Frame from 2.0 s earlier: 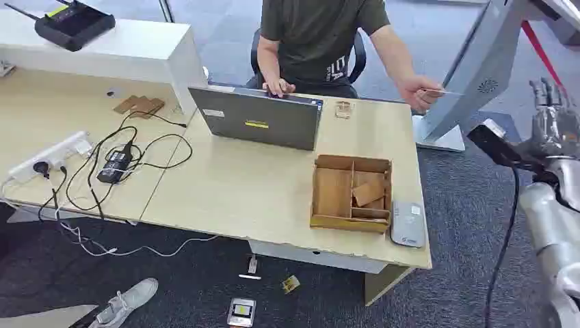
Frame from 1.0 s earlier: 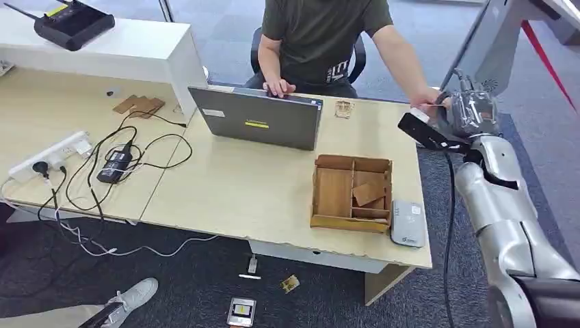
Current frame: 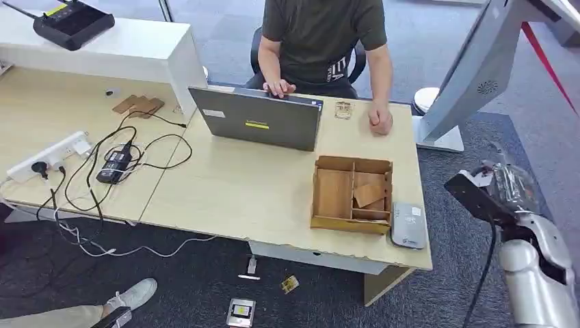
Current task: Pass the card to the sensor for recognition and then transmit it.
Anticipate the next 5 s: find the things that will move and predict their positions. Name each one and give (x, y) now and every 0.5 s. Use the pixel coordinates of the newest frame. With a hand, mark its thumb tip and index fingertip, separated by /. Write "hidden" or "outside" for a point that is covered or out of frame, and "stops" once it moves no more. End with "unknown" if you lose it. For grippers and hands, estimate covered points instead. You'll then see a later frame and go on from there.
white card: (483, 179) (487, 211) (462, 213) (432, 215) (416, 208) (460, 166) (452, 110) (381, 92) (359, 109) (358, 109) (372, 102)
right robot hand: (480, 185)/(474, 171) (489, 216)/(481, 204) (465, 219)/(457, 207) (436, 223)/(429, 213) (420, 218)/(414, 209) (459, 177)/(450, 160) (454, 124)/(442, 104) (380, 100)/(372, 83) (359, 114)/(350, 101) (359, 117)/(349, 102) (363, 140)/(386, 92)
human hand on the right: (373, 121)/(381, 130) (371, 121)/(378, 130) (371, 121)/(378, 130) (371, 121)/(378, 130) (371, 121)/(378, 130) (371, 121)/(378, 130) (366, 113)/(373, 122) (343, 70)/(346, 78) (333, 96)/(343, 103) (340, 92)/(347, 100) (368, 98)/(375, 101)

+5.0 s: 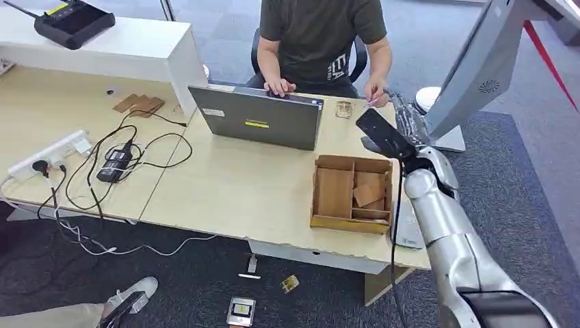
white card: (372, 102) (370, 112) (367, 111) (363, 114) (362, 115) (362, 115) (362, 115) (362, 115) (364, 116) (365, 118) hidden
brown wooden card: (370, 213) (370, 213) (370, 213) (370, 213) (370, 213) (370, 213) (367, 210) (366, 209) (382, 141) (390, 84) hidden
right robot hand: (363, 140)/(386, 92) (436, 167)/(465, 101) (430, 203)/(440, 127) (374, 220)/(382, 171) (364, 224)/(369, 184) (364, 224)/(370, 186) (362, 218)/(366, 198) (364, 215)/(364, 200) (380, 149)/(378, 132) (386, 95)/(382, 79) (372, 116)/(367, 101)
human hand on the left: (295, 88)/(283, 95) (293, 88)/(281, 95) (293, 90)/(281, 98) (293, 90)/(285, 97) (293, 89)/(284, 97) (293, 88)/(283, 96) (301, 32)/(295, 32) (306, 3)/(300, 0) (303, 14)/(303, 16) (293, 70)/(292, 79) (287, 79)/(282, 88)
human hand on the right: (368, 98)/(375, 101) (367, 109)/(374, 112) (363, 109)/(372, 118) (360, 110)/(368, 120) (359, 111)/(367, 121) (359, 110)/(366, 120) (359, 110)/(366, 120) (359, 110)/(366, 120) (359, 110)/(367, 121) (357, 111)/(363, 120) (354, 124)/(362, 142)

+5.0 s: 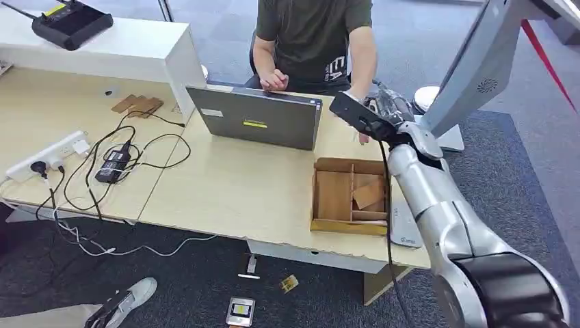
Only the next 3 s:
right robot hand: (372, 116)/(367, 101) (369, 121)/(364, 103) (387, 120)/(418, 74) (461, 175)/(496, 159) (519, 226)/(557, 232) (512, 252)/(553, 260) (512, 261)/(553, 273)
left robot hand: outside outside outside outside (88, 197)/(75, 165) (20, 86)/(3, 61) outside
human hand on the right: (354, 124)/(362, 142) (351, 132)/(356, 145) (355, 94)/(361, 101) (360, 98)/(363, 105) stops

